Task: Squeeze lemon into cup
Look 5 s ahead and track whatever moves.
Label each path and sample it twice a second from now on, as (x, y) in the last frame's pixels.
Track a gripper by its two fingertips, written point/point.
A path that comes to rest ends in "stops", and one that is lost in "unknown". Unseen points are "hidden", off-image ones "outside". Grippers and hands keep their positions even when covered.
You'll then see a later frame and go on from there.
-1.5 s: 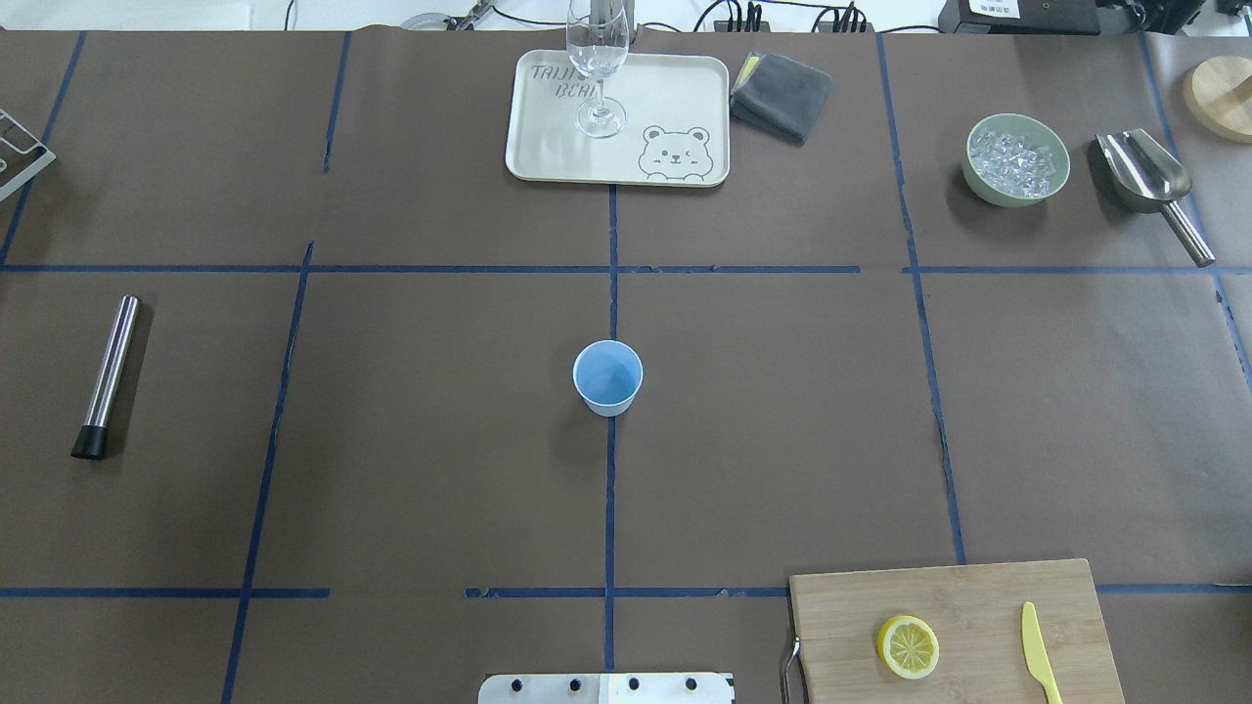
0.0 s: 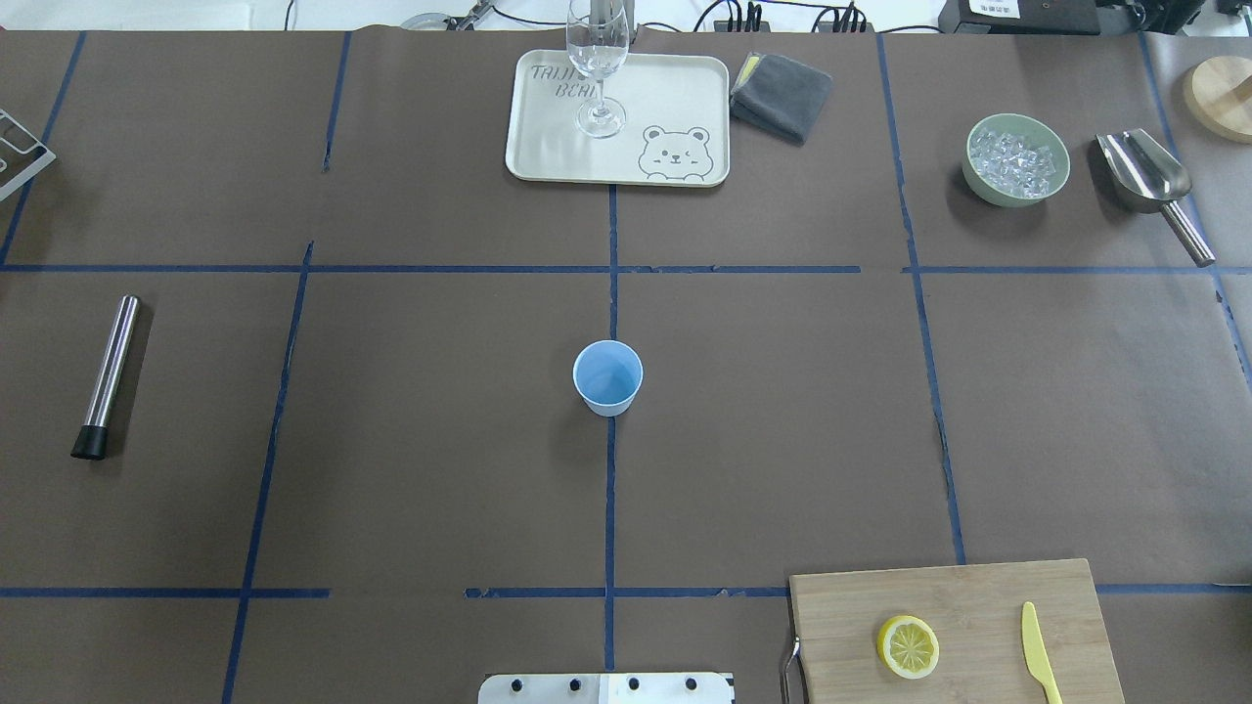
robot's right gripper: outside outside (1222, 363)/outside (1033, 451)/(1107, 445) (920, 567)/(999, 567) (867, 629)/(947, 637) (855, 642)/(938, 651) (863, 644)/(945, 652) (871, 643)/(949, 652) (878, 643)/(947, 651) (883, 642)/(938, 649)

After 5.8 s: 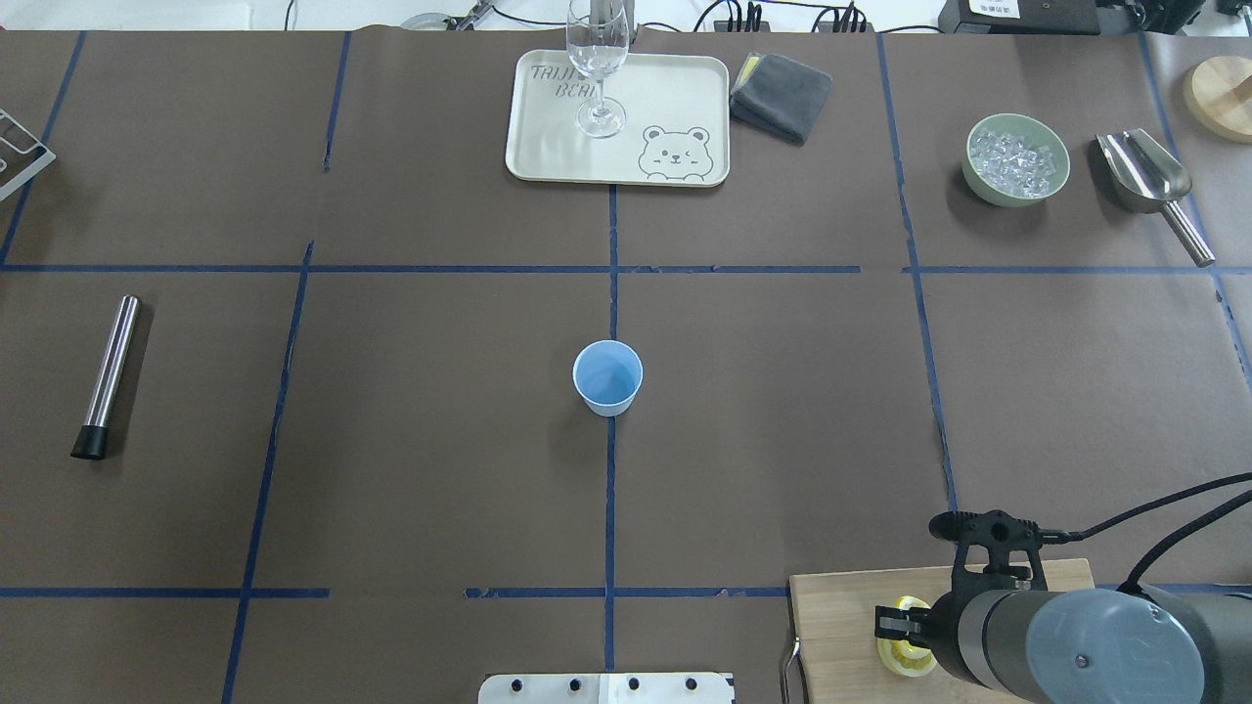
lemon slice: (914, 624) (917, 621) (916, 611) (866, 570) (766, 478) (680, 397) (627, 361) (608, 360) (608, 383) stops
robot's right gripper: (890, 622)/(931, 628) (900, 621)/(946, 628) (894, 616)/(943, 624) (842, 570)/(890, 580) (736, 467)/(783, 483) (654, 372)/(703, 393) (596, 340)/(644, 362) (590, 343)/(637, 364) (583, 352)/(638, 377) (587, 349)/(652, 378) (695, 333)/(769, 364)

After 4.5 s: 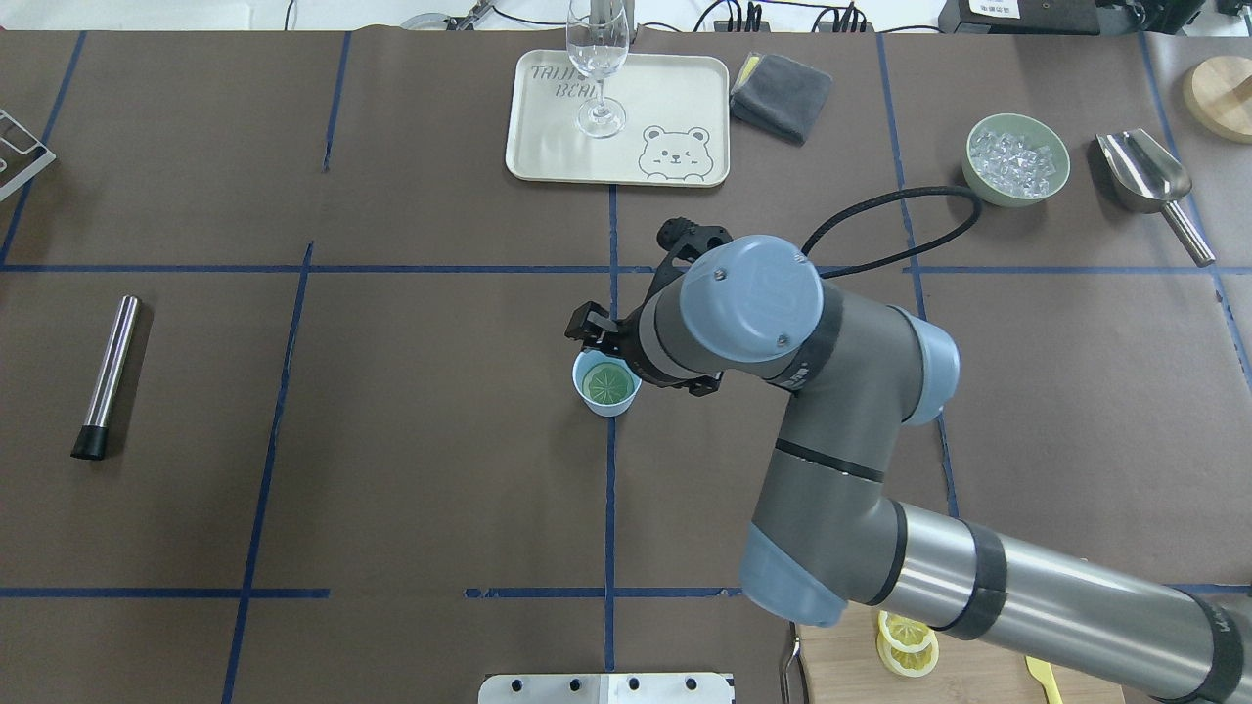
steel muddler with black tip: (108, 377) (108, 377) (108, 377) (108, 377) (108, 377) (108, 377) (108, 377) (111, 374) (149, 355) (258, 315) (420, 263)
robot's left gripper: outside outside (62, 309)/(124, 318) (55, 321)/(122, 330) (65, 323)/(132, 330) (84, 330)/(145, 338) (102, 331)/(142, 337) (120, 335)/(141, 339) (155, 308)/(174, 313) (285, 256)/(304, 265) (462, 199)/(481, 213)
robot's right gripper: (591, 347)/(658, 378) (704, 333)/(778, 363) (808, 326)/(883, 351) (818, 328)/(894, 352) (817, 328)/(892, 351) (816, 328)/(892, 351) (817, 329)/(892, 352) (816, 329)/(891, 353) (818, 329)/(894, 352) (848, 324)/(924, 348) (882, 312)/(958, 335)

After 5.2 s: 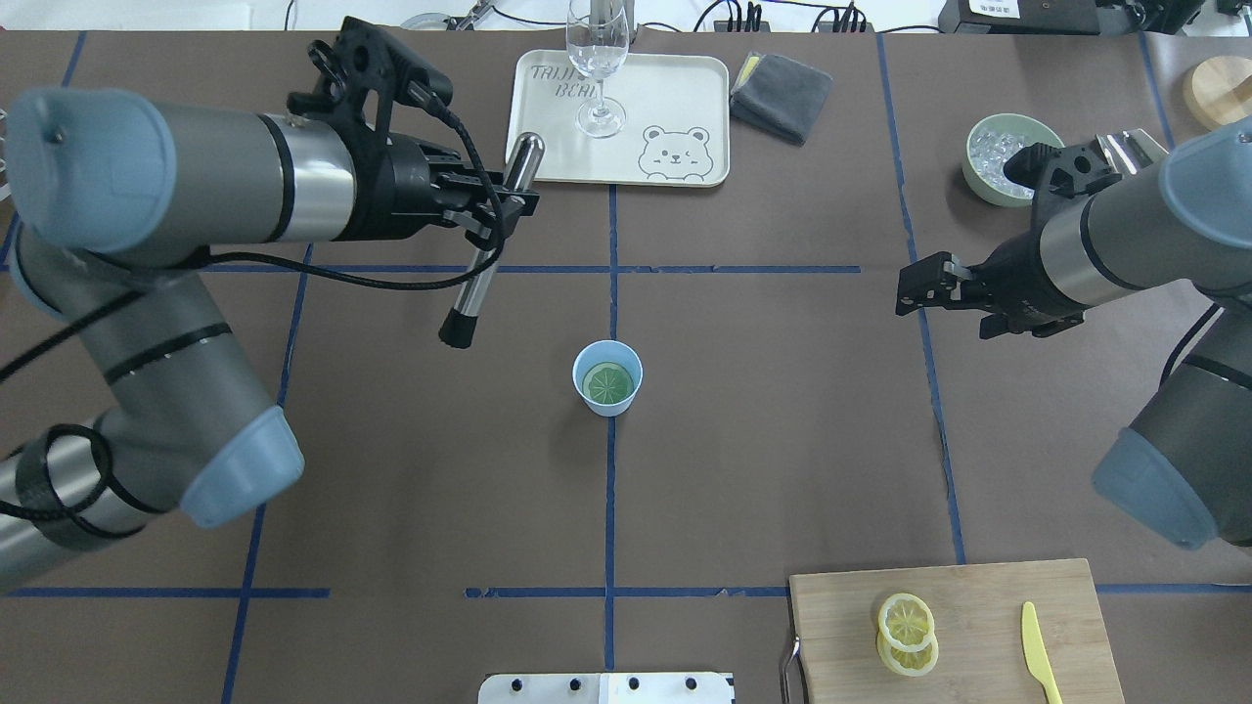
steel muddler with black tip: (491, 241) (539, 261) (588, 282) (624, 302) (624, 321) (627, 331) (637, 321) (638, 270) (563, 252) (464, 253) (321, 300)
robot's left gripper: (519, 187)/(539, 203) (607, 209)/(631, 224) (623, 235)/(647, 248) (630, 258)/(653, 271) (629, 288)/(651, 301) (628, 296)/(650, 309) (650, 274)/(673, 289) (648, 215)/(673, 231) (594, 175)/(618, 192) (481, 201)/(503, 217) (326, 254)/(348, 264)

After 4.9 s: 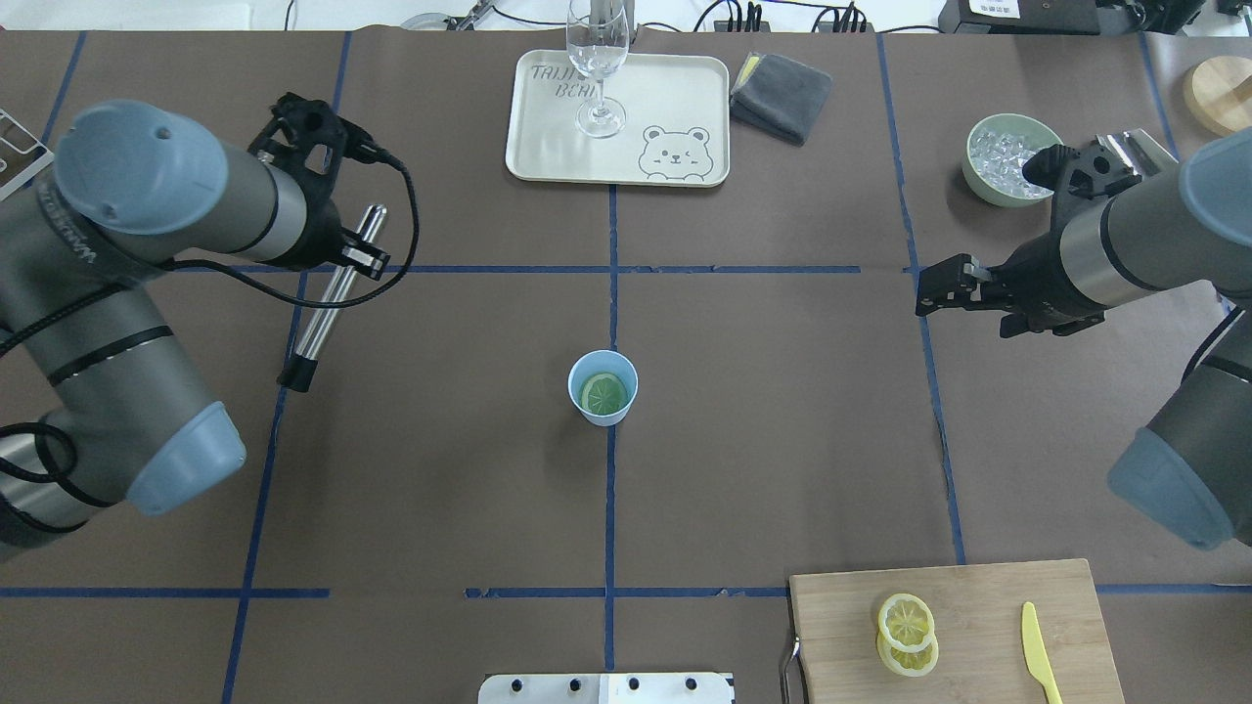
steel muddler with black tip: (335, 297) (215, 323) (146, 355) (126, 374) (124, 377) (125, 376) (127, 374) (133, 374) (137, 377) stops
robot's left gripper: (346, 247)/(368, 258) (197, 277)/(221, 279) (143, 320)/(166, 321) (131, 334)/(153, 335) (129, 337)/(151, 338) (130, 336)/(152, 337) (133, 334)/(155, 335) (141, 333)/(163, 335) (148, 342)/(174, 344) (123, 327)/(193, 334) (18, 267)/(93, 281)
robot's right gripper: (920, 309)/(998, 329) (921, 310)/(998, 329) (920, 310)/(998, 329) (920, 309)/(997, 329) (919, 309)/(997, 329) (919, 309)/(996, 329) (918, 309)/(996, 329) (918, 309)/(995, 329) (918, 309)/(995, 328) (919, 308)/(997, 328) (993, 284)/(1072, 301)

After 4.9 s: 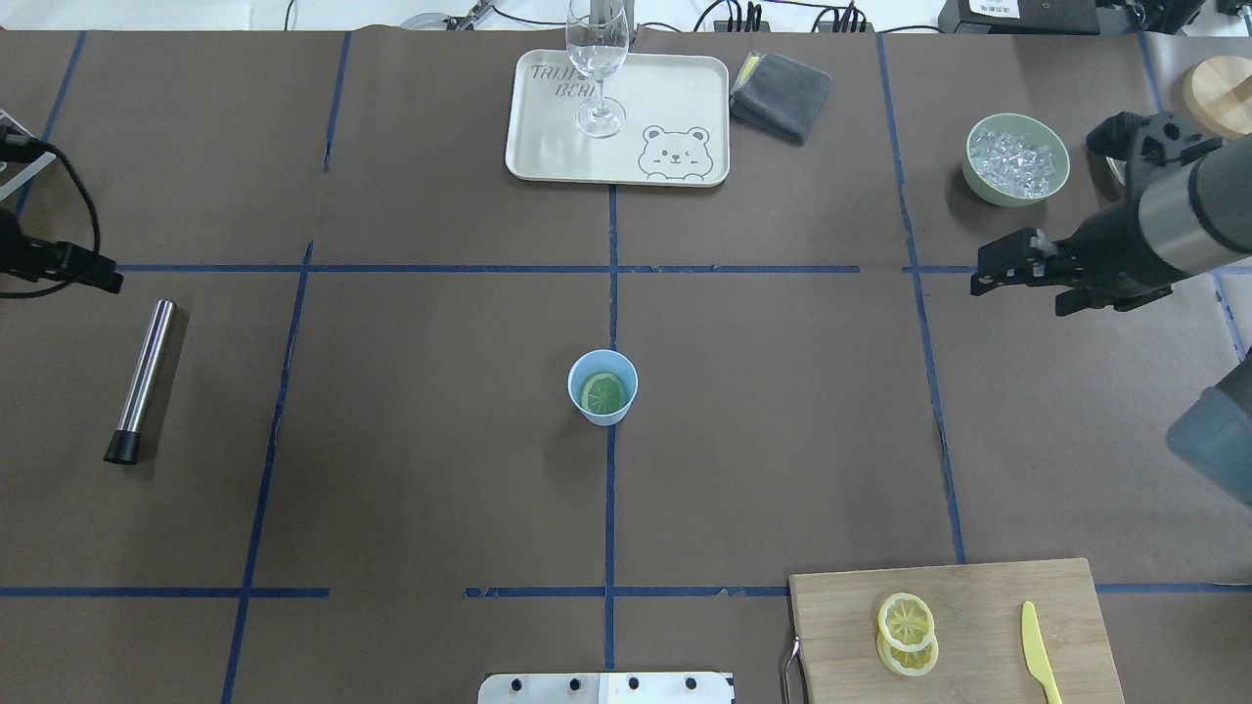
robot's left gripper: (37, 273)/(112, 285) outside outside outside outside outside outside outside outside outside outside
robot's right gripper: (977, 289)/(1055, 307) (1160, 263)/(1237, 268) outside outside outside outside outside outside outside stops

